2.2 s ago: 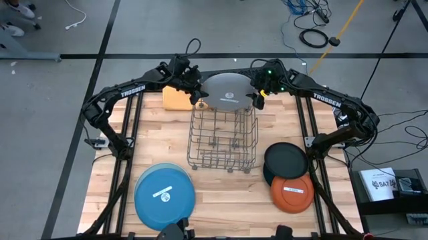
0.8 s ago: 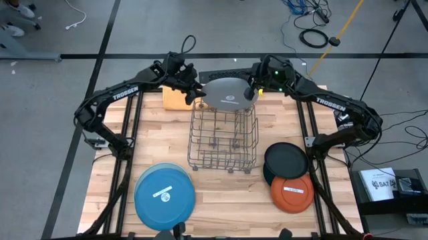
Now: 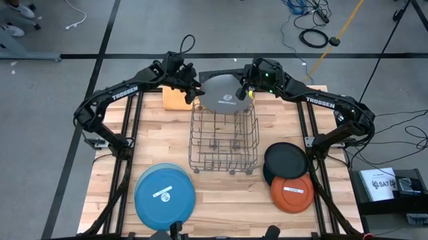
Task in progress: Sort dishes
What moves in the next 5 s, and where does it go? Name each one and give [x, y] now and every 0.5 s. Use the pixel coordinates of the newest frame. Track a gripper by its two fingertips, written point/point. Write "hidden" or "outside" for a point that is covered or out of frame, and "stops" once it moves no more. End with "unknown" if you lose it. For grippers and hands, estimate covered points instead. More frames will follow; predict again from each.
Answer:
blue plate: [165, 199] [165, 199] [165, 199] [165, 199] [165, 199] [165, 199] [165, 199] [165, 197] [168, 191] [171, 196] [171, 196]
robot's left gripper: [203, 87]/[205, 94] [197, 78]/[199, 86] [191, 90]/[192, 98] [181, 132]/[182, 140] [170, 160]/[171, 169] [160, 174]/[162, 183] [160, 201]/[159, 210] [149, 213]/[149, 217] [159, 202]/[159, 205] [157, 217]/[157, 220] [138, 233]/[138, 236]
robot's right gripper: [232, 74]/[232, 74] [231, 72]/[231, 71] [238, 87]/[241, 78] [245, 123]/[245, 114] [226, 163]/[224, 154] [216, 198]/[213, 189] [225, 198]/[222, 187] [230, 179]/[228, 168] [227, 172]/[226, 161] stops

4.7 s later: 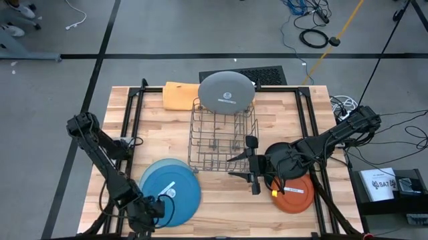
blue plate: [171, 196] [171, 196] [171, 196] [171, 196] [171, 196] [172, 193] [175, 189] [177, 190] [180, 190] [183, 187] [187, 183]
wire dish rack: [223, 136] [223, 136] [223, 136] [223, 136] [223, 136] [225, 135] [227, 133] [228, 133] [229, 133] [231, 132] [234, 131]
robot's left gripper: [154, 229]/[154, 232] [134, 230]/[134, 233] [152, 227]/[154, 230] [144, 228]/[150, 235] [140, 216]/[146, 223] [150, 209]/[155, 216] [153, 210]/[159, 217] [158, 213]/[162, 220] [162, 216]/[164, 221] [165, 210]/[167, 213] [166, 203]/[169, 207]

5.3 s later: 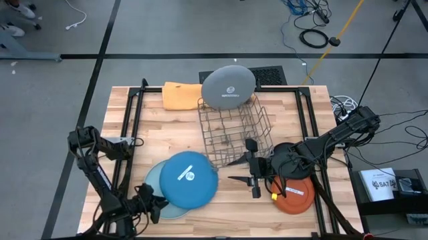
blue plate: [189, 180] [191, 177] [193, 175] [195, 173] [196, 170] [197, 167] [197, 166] [197, 165] [192, 158] [185, 144] [179, 127]
wire dish rack: [235, 130] [236, 129] [237, 129] [238, 129] [238, 130] [240, 129] [240, 129] [240, 129] [244, 125] stops
robot's left gripper: [167, 198]/[170, 202] [169, 195]/[172, 198] [172, 191]/[175, 195] [174, 187]/[177, 191] [175, 184]/[178, 188] [178, 177]/[181, 181] [180, 176]/[183, 180] [183, 169]/[187, 173] [184, 172]/[185, 172] [179, 172]/[180, 172] [167, 146]/[168, 147]
robot's right gripper: [228, 176]/[227, 165] [225, 179]/[224, 168] [215, 186]/[213, 176] [203, 193]/[201, 183] [198, 192]/[196, 183] [197, 191]/[195, 182] [197, 190]/[195, 181] [197, 190]/[195, 181] [197, 190]/[195, 182] [194, 193]/[191, 183] [231, 173]/[230, 163]

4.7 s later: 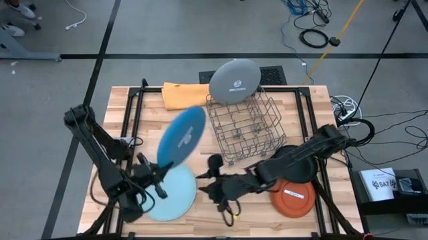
gray plate: [235, 81] [235, 81] [235, 81] [235, 82] [236, 89] [225, 90] [222, 91] stops
blue plate: [181, 138] [178, 120] [192, 117] [193, 114] [191, 114] [192, 115] [192, 115] [193, 115] [201, 110] [210, 104] [219, 98]
wire dish rack: [245, 125] [245, 125] [245, 125] [244, 126] [239, 132] [227, 133] [224, 135] stops
black plate: [296, 165] [296, 165] [296, 165] [295, 166] [292, 174] stops
orange plate: [293, 197] [293, 197] [293, 197] [293, 197] [295, 209] stops
robot's left gripper: [173, 160]/[174, 161] [166, 138]/[167, 139] [183, 142]/[183, 143] [179, 135]/[180, 135] [178, 135]/[179, 136] [178, 137]/[179, 137] [177, 136]/[177, 136] [177, 137]/[177, 137] [180, 129]/[180, 130] [192, 117]/[192, 117] [201, 103]/[201, 103]
robot's right gripper: [199, 187]/[198, 177] [247, 162]/[246, 153] [250, 149]/[250, 140] [243, 151]/[242, 147] [226, 157]/[226, 156] [211, 159]/[211, 158] [206, 168]/[205, 162] [205, 172]/[202, 160] [222, 165]/[219, 152] [238, 154]/[235, 139] [247, 152]/[244, 137]

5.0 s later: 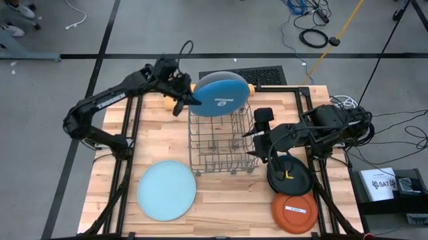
blue plate: [219, 98] [219, 97] [220, 96] [222, 97] [224, 98] [226, 99] [227, 100] [228, 101] [229, 105] stops
robot's left gripper: [201, 103]/[201, 103] [203, 102]/[203, 102] [203, 97]/[203, 97] [205, 100]/[205, 100] [206, 101]/[206, 102] [207, 102]/[207, 102] [209, 102]/[209, 102] [210, 103]/[210, 103] [212, 103]/[211, 106] [212, 91]/[211, 96] [212, 79]/[212, 84]

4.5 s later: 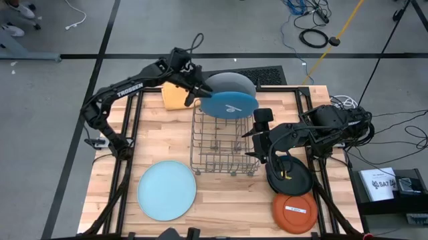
robot's left gripper: [212, 91]/[211, 96] [212, 79]/[212, 84] [215, 102]/[212, 107] [218, 96]/[217, 102] [210, 82]/[212, 88] [195, 95]/[196, 102] [172, 140]/[172, 146] [170, 156]/[171, 162] [169, 157]/[170, 164] [169, 156]/[170, 165] [171, 161]/[171, 163]
robot's right gripper: [245, 153]/[242, 137] [244, 153]/[242, 137] [245, 153]/[242, 137] [242, 153]/[240, 138] [239, 155]/[237, 140] [240, 157]/[237, 142] [239, 157]/[235, 142] [234, 159]/[230, 144] [229, 166]/[225, 151] stops

